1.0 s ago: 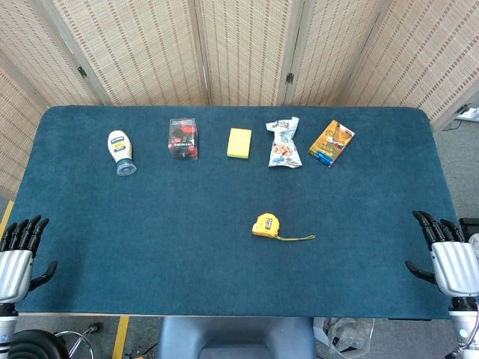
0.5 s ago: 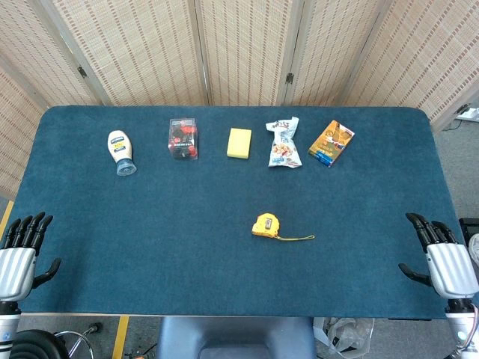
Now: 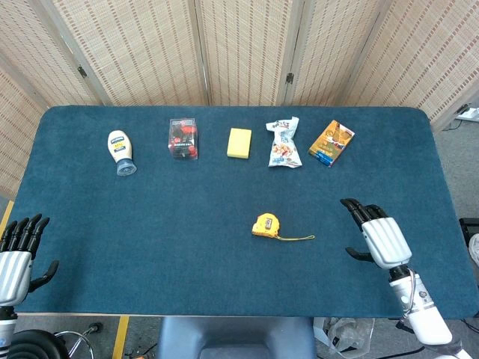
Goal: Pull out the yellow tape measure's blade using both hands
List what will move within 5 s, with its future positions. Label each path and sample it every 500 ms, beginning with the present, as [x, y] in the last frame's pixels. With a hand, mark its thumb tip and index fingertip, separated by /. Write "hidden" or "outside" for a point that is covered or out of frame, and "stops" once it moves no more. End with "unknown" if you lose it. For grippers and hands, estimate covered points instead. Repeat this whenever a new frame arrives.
yellow tape measure: [266, 226] [266, 226] [266, 226] [266, 224] [266, 224] [263, 224] [253, 222] [238, 218] [214, 217] [204, 214] [196, 214]
left robot hand: [57, 261]/[49, 218] [53, 265]/[44, 221] [51, 266]/[42, 222] [50, 266]/[40, 222] [51, 264]/[41, 221] [62, 255]/[55, 212] [96, 236]/[94, 193] [135, 227]/[135, 182] [162, 227]/[156, 182] [179, 227]/[172, 184] [183, 225]/[175, 183]
right robot hand: [347, 249]/[341, 200] [297, 239]/[286, 194] [276, 237]/[262, 195] [271, 235]/[257, 196] [270, 235]/[259, 206] [267, 236]/[257, 209] [256, 236]/[248, 207] [241, 232]/[233, 203] [217, 231]/[209, 203] [207, 227]/[200, 200] [199, 228]/[191, 200]

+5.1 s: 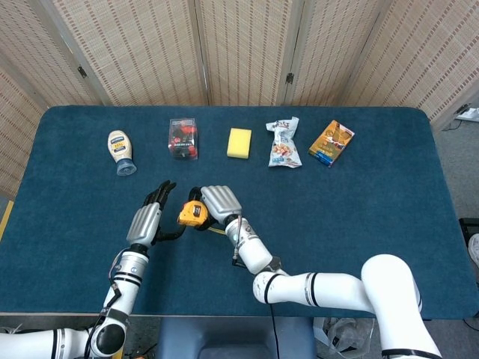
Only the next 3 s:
yellow tape measure: [194, 214] [195, 214] [196, 214] [198, 212] [201, 210] [206, 207] [239, 204]
left robot hand: [184, 225]/[176, 183] [183, 223]/[174, 182] [179, 220]/[169, 181] [170, 212]/[165, 185] [166, 210]/[170, 208] [161, 207]/[164, 204] [138, 200]/[142, 197]
right robot hand: [197, 228]/[189, 200] [197, 228]/[190, 200] [198, 228]/[191, 200] [200, 226]/[194, 198] [203, 224]/[196, 195] [209, 221]/[202, 193] [241, 218]/[235, 189]

